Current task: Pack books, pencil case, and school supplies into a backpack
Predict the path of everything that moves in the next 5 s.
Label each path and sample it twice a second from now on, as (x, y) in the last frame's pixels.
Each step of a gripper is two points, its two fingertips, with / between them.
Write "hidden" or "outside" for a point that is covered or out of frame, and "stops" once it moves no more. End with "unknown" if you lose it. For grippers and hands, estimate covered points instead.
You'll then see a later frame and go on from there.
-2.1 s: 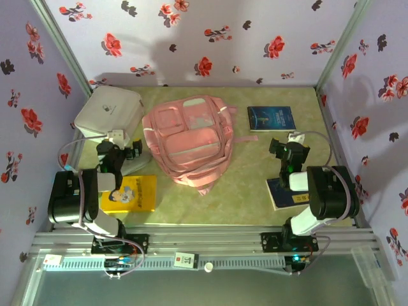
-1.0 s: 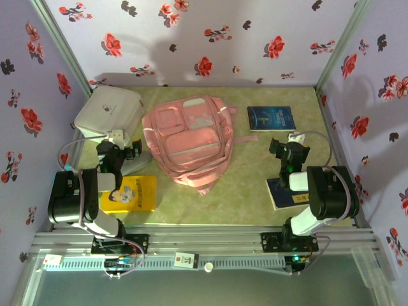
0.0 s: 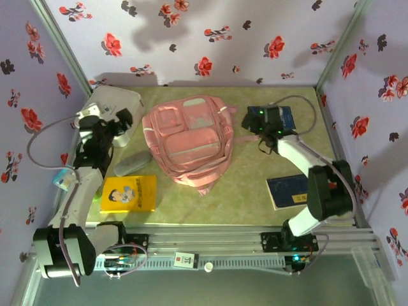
pink backpack: (190, 140) (190, 140) (193, 139) (197, 136) (198, 135) (199, 135) (199, 135) (199, 134) stops
left gripper: (121, 117)/(125, 122) (169, 134)/(171, 139) (186, 137)/(187, 142) (191, 130)/(191, 135) (197, 129)/(197, 135) (210, 136)/(207, 145) (217, 142)/(209, 149) (216, 148)/(209, 151) (213, 149)/(210, 152) (211, 148)/(209, 150) (206, 141)/(204, 143)
right gripper: (244, 125)/(247, 120) (213, 132)/(215, 127) (209, 143)/(210, 139) (210, 145)/(212, 140) (221, 141)/(223, 135) (232, 146)/(233, 139) (237, 147)/(240, 140) (239, 148)/(242, 140) (239, 148)/(242, 140) (238, 147)/(241, 139) (234, 144)/(236, 137)

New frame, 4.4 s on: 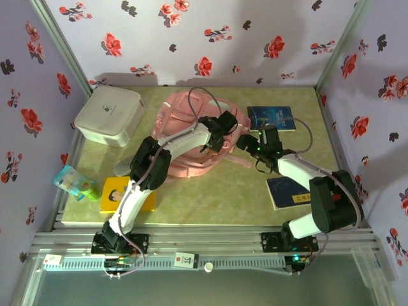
left gripper: (212, 150)/(210, 152) (207, 143)/(205, 144) (203, 135)/(201, 137) (200, 129)/(197, 131) (199, 129)/(196, 131) (198, 128)/(195, 130) (201, 128)/(198, 130) (206, 129)/(203, 131) (207, 128)/(205, 130) (202, 126)/(200, 128) (202, 125)/(200, 127)
right gripper: (238, 147)/(242, 140) (235, 145)/(237, 137) (231, 142)/(232, 135) (227, 139)/(227, 133) (225, 139)/(226, 137) (222, 144)/(223, 142) (215, 154)/(216, 152) (208, 165)/(208, 163) (210, 171)/(210, 166) (226, 154)/(228, 145) (220, 150)/(217, 139)

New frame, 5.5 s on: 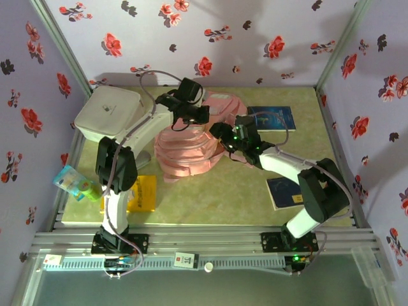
left gripper: (202, 124)/(200, 126) (203, 119)/(200, 126) (202, 122)/(199, 131) (203, 139)/(198, 147) (204, 152)/(197, 160) (204, 152)/(198, 158) (201, 155)/(199, 156) (193, 156)/(191, 158) (185, 158)/(183, 159) (181, 158)/(179, 160) (191, 157)/(189, 159)
right gripper: (217, 145)/(208, 131) (216, 141)/(209, 133) (213, 137)/(210, 133) (211, 132)/(208, 129) (210, 128)/(207, 125) (210, 128)/(207, 125) (210, 128)/(208, 125) (213, 130)/(210, 127) (215, 131)/(212, 128) (220, 133)/(217, 129) (234, 139)/(229, 130)

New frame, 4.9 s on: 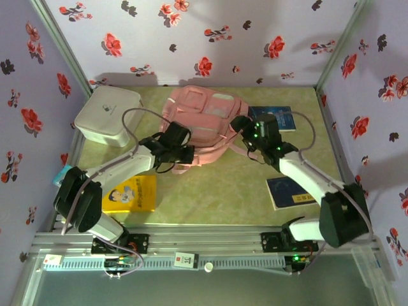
pink backpack: (201, 125) (207, 128) (206, 128) (205, 129) (205, 129) (211, 132) stops
left gripper: (187, 157)/(186, 159) (207, 158)/(205, 160) (198, 157)/(196, 159) (190, 157)/(188, 159) (186, 156)/(185, 158) (209, 160)/(207, 162) (214, 161)/(212, 163) (207, 161)/(205, 163) (198, 161)/(196, 163) (195, 161)/(193, 163) (200, 162)/(198, 164)
right gripper: (235, 135)/(230, 126) (231, 156)/(226, 147) (233, 151)/(229, 145) (235, 147)/(232, 143) (237, 143)/(235, 140) (245, 156)/(241, 148) (244, 161)/(239, 153) (242, 160)/(239, 154) (242, 157)/(239, 154) (241, 158)/(239, 154) (240, 161)/(236, 155)

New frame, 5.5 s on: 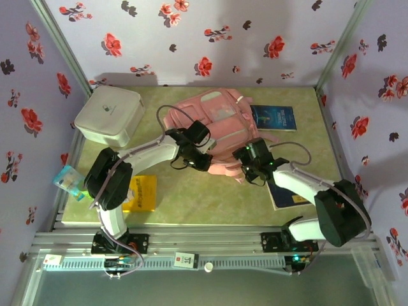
pink backpack: (214, 131) (214, 131) (214, 131) (214, 129) (206, 122) (201, 119) stops
yellow book: (129, 194) (129, 194) (129, 194) (129, 194) (129, 194) (129, 194) (129, 194) (138, 192) (161, 189) (170, 188) (170, 188)
left gripper: (206, 163)/(204, 164) (206, 163)/(204, 164) (194, 161)/(193, 163) (181, 147)/(179, 149) (172, 134)/(170, 136) (163, 139)/(161, 142) (157, 161)/(155, 165) (163, 175)/(161, 178) (184, 175)/(183, 178) (173, 176)/(173, 180) (155, 188)/(157, 191)
right gripper: (240, 165)/(234, 156) (240, 168)/(237, 163) (240, 166)/(238, 164) (237, 164)/(235, 162) (219, 156)/(217, 154) (215, 150)/(212, 146) (219, 147)/(215, 142) (218, 147)/(214, 142) (221, 149)/(217, 144) (202, 158)/(200, 152) (178, 173)/(176, 169)

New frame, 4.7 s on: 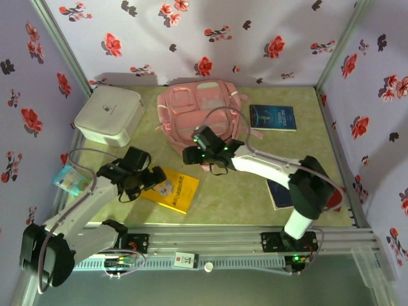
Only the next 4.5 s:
yellow book: (170, 188) (170, 188) (171, 188) (177, 187) (177, 186) (177, 186) (179, 184) (181, 180) (178, 175) (175, 170)
left gripper: (160, 177)/(161, 181) (154, 190)/(156, 194) (158, 185)/(159, 188) (164, 171)/(165, 174) (162, 174)/(161, 179) (162, 179)/(160, 186) (166, 177)/(163, 185) (169, 174)/(166, 183) (169, 169)/(166, 176) (166, 164)/(164, 168)
right gripper: (188, 163)/(187, 157) (176, 178)/(174, 174) (185, 183)/(183, 180) (194, 187)/(192, 184) (194, 186)/(193, 183) (195, 185)/(193, 182) (196, 184)/(194, 181) (197, 182)/(195, 179) (195, 179)/(193, 176) (193, 177)/(191, 173)

